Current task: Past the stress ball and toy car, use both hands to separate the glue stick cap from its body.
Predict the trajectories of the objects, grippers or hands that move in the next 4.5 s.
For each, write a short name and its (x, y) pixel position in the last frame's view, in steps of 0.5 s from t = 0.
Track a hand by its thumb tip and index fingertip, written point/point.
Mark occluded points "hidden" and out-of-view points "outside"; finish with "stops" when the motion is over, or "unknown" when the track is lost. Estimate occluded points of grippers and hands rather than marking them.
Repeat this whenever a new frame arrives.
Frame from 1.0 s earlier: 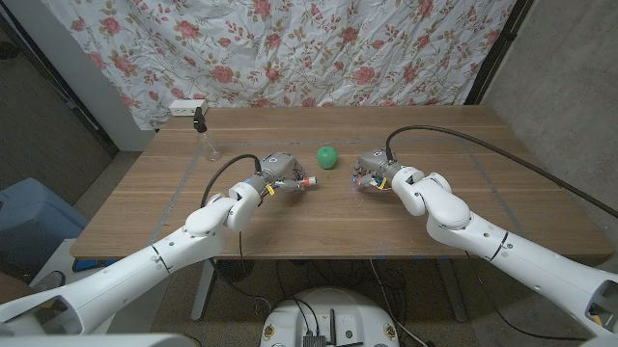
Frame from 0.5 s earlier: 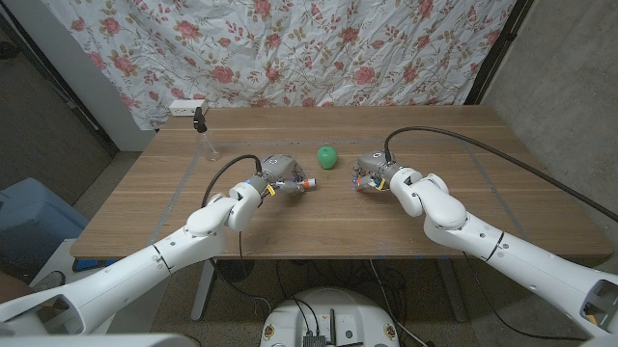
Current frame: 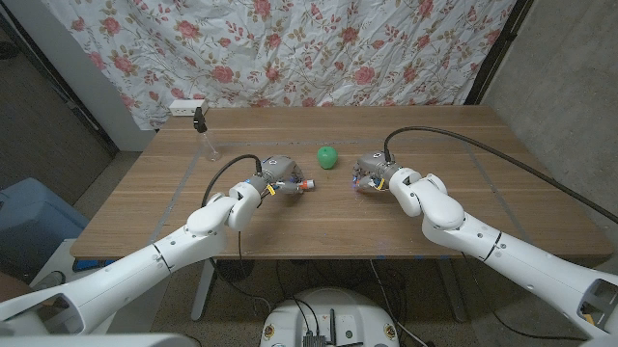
left robot hand: (298, 189)/(302, 180) (297, 188)/(301, 180) (296, 188)/(299, 180) (294, 189)/(298, 180) (293, 189)/(296, 180) (293, 188)/(294, 174) (290, 183)/(289, 168) (288, 178)/(284, 162) (285, 172)/(278, 155) (281, 166)/(273, 149)
right robot hand: (355, 188)/(353, 177) (353, 189)/(352, 177) (352, 189)/(351, 176) (351, 190)/(351, 175) (351, 191)/(351, 173) (349, 189)/(351, 169) (348, 184)/(351, 163) (347, 179)/(351, 158) (349, 171)/(356, 152) (351, 164)/(360, 148)

